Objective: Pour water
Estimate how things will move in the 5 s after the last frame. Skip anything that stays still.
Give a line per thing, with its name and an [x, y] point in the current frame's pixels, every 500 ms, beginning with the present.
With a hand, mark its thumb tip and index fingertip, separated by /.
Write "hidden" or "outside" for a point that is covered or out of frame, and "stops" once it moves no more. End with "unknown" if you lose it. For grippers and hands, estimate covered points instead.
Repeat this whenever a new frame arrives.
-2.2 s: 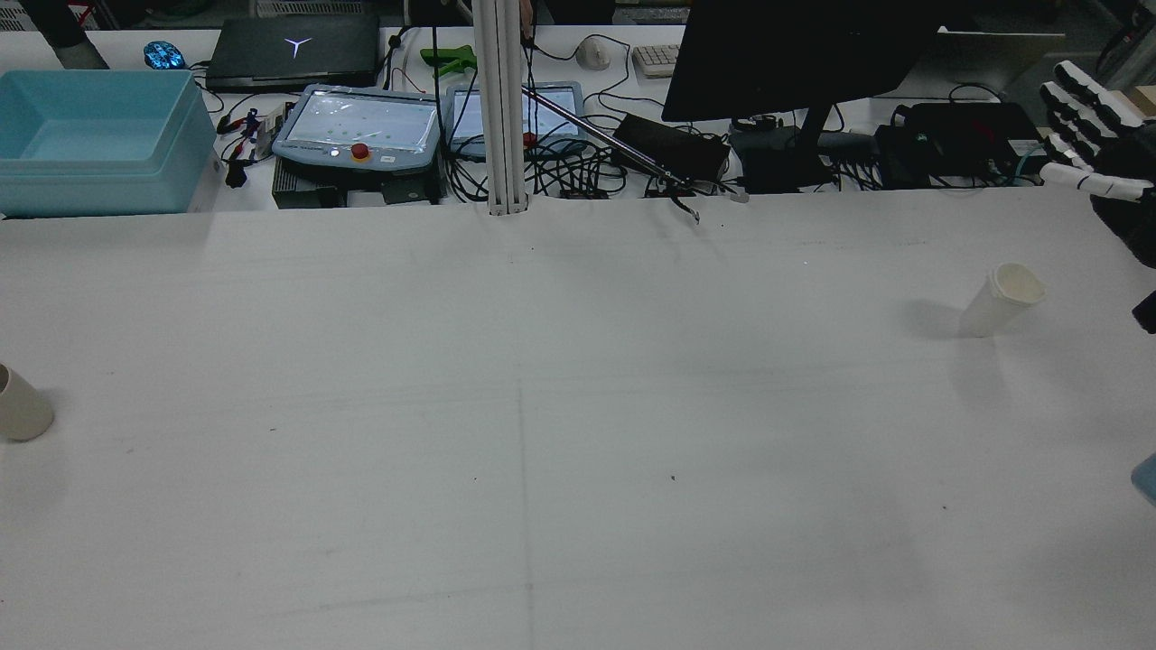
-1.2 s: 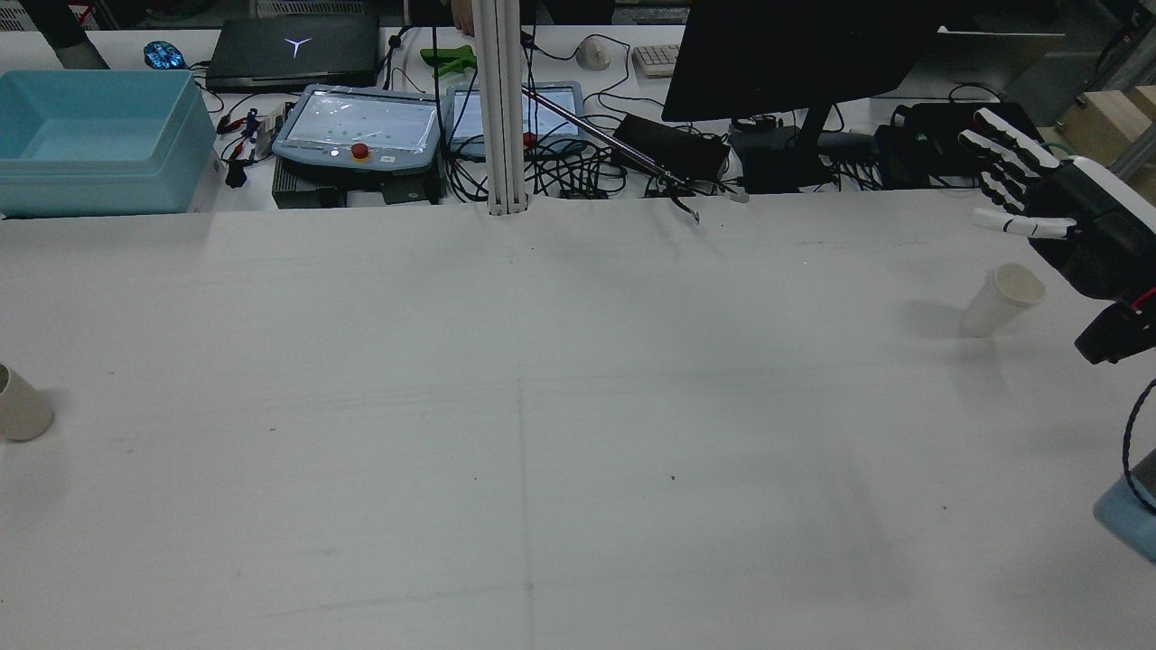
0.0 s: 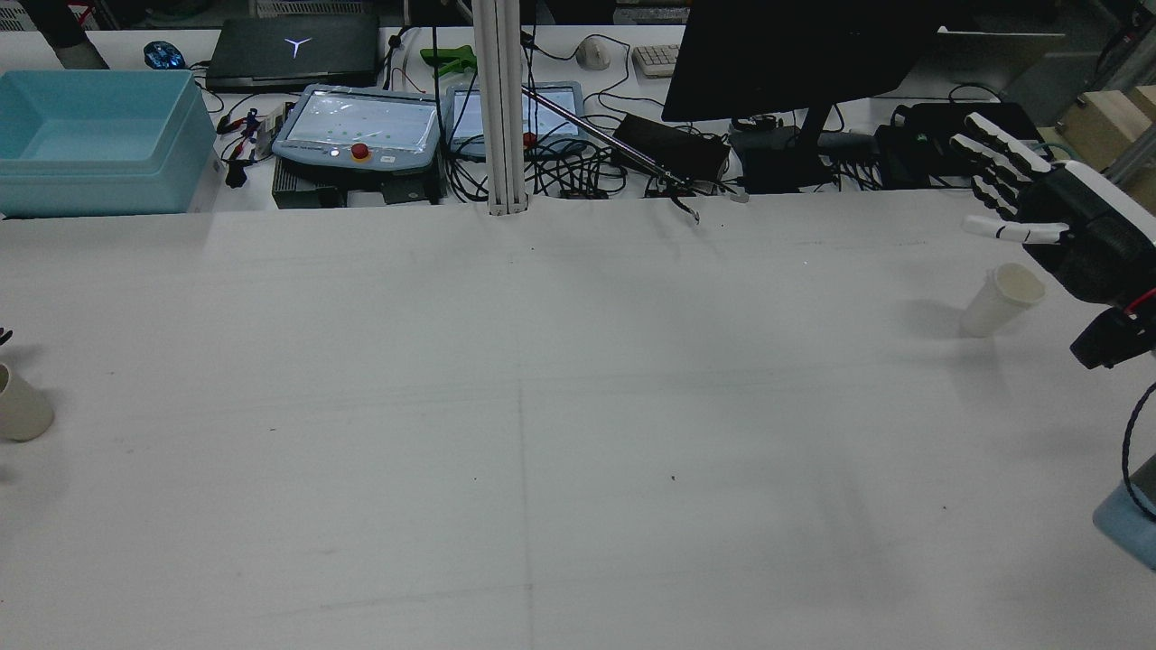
beige cup: [11, 401] [11, 401] [12, 398] [21, 387] [33, 367] [61, 329] [102, 305] [168, 323] [195, 332] stops
left robot hand: [0, 441]/[4, 329] [2, 452]/[33, 334] [24, 456]/[55, 333] [53, 433]/[77, 326] [82, 398]/[100, 310] [115, 360]/[136, 273] [160, 339]/[184, 251] [222, 358]/[246, 271] [247, 365]/[269, 280] stops
right robot hand: [965, 224]/[968, 116] [967, 227]/[971, 118] [978, 236]/[982, 128] [1006, 224]/[1011, 112] [1048, 209]/[1054, 93] [1101, 265]/[1093, 160] [1140, 328]/[1114, 237] [1125, 349]/[1093, 261] [1061, 334]/[1036, 256] [1016, 322]/[1004, 255] [988, 325]/[974, 260]

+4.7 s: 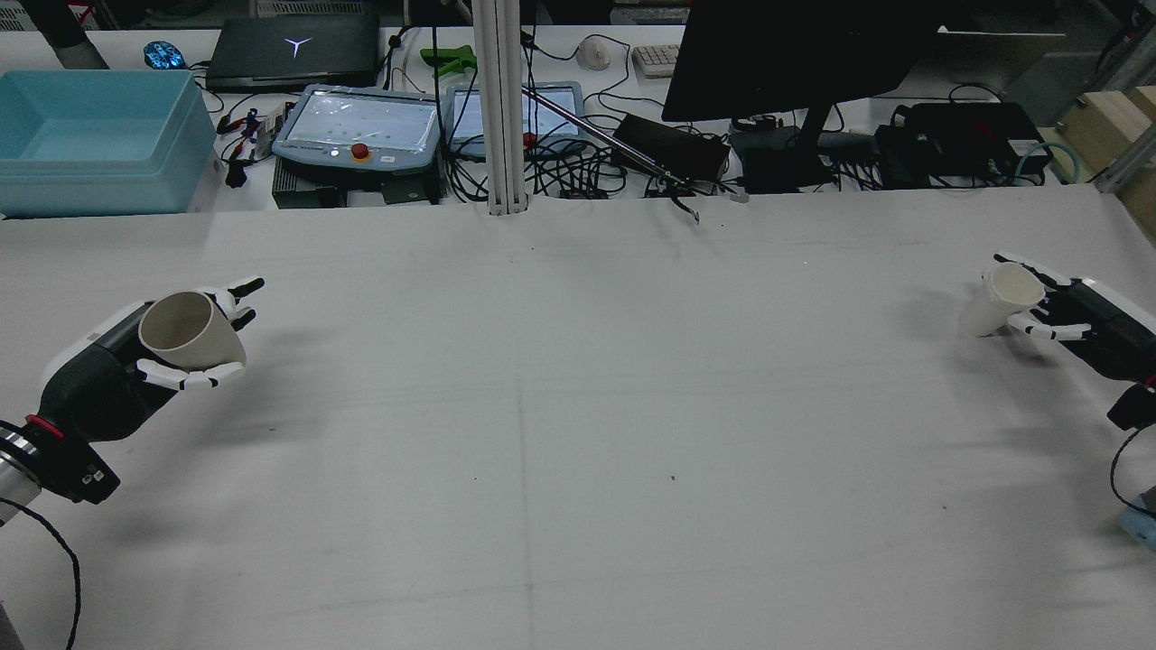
beige cup: [190, 332] [190, 332] [193, 332] [259, 341] [392, 352] [481, 362] [540, 339] [459, 341] [379, 342] [265, 336] [130, 343]
white cup: [1001, 300] [986, 305] [995, 287] [957, 207] [903, 43] [768, 77] [641, 233] [803, 155] [965, 77] [1101, 67] [1144, 174]
left robot hand: [242, 367]/[264, 282] [242, 367]/[264, 282] [246, 367]/[267, 280] [309, 377]/[328, 291] [435, 394]/[448, 314] [520, 403]/[531, 329] [580, 383]/[591, 307] [501, 383]/[519, 306] [423, 384]/[447, 306] [312, 376]/[342, 296] [182, 379]/[216, 296]
right robot hand: [1008, 320]/[995, 256] [979, 328]/[963, 261] [970, 309]/[950, 247] [930, 234]/[902, 168] [865, 79]/[827, 9] [751, 133]/[691, 63] [652, 278]/[589, 217] [792, 198]/[749, 135] [933, 118]/[910, 54] [1054, 96]/[1047, 27] [1101, 190]/[1093, 116]

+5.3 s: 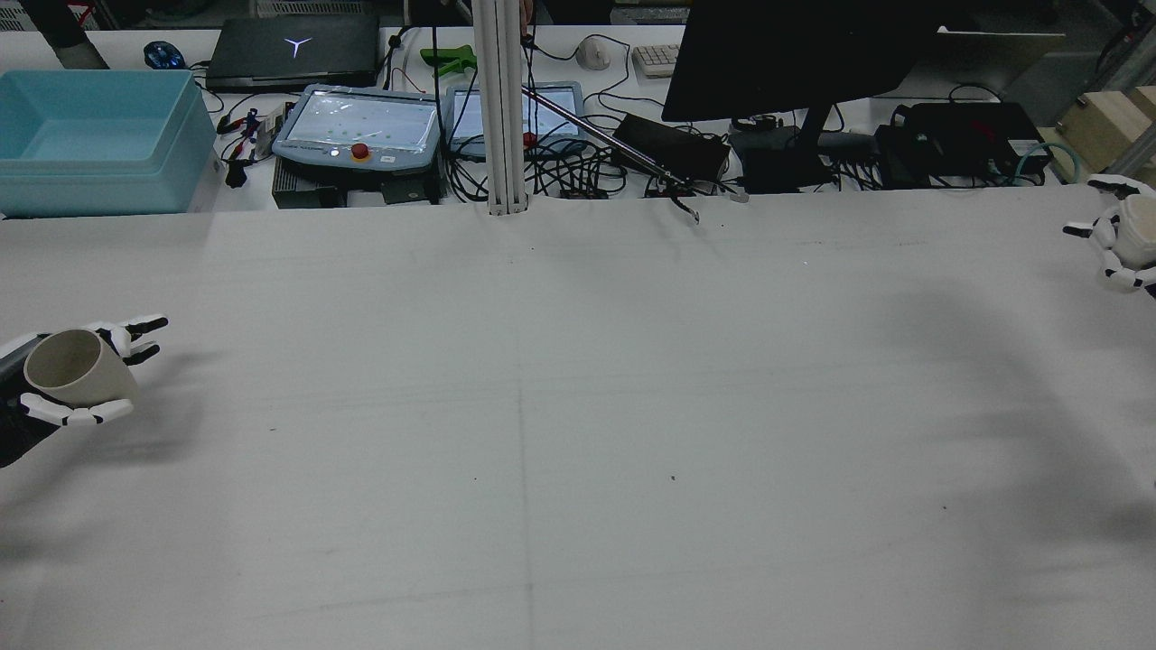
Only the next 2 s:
beige cup: [80, 370] [56, 389] [54, 407] [112, 415] [152, 412]
white cup: [1138, 233] [1141, 261] [1124, 278] [1021, 356] [1008, 359]
left robot hand: [132, 406]/[168, 321] [107, 423]/[142, 337] [89, 441]/[121, 344] [64, 459]/[110, 346] [31, 459]/[92, 338]
right robot hand: [1104, 253]/[1087, 181] [1108, 283]/[1096, 210] [1115, 276]/[1129, 185] [1118, 270]/[1113, 169] [1116, 253]/[1114, 150]

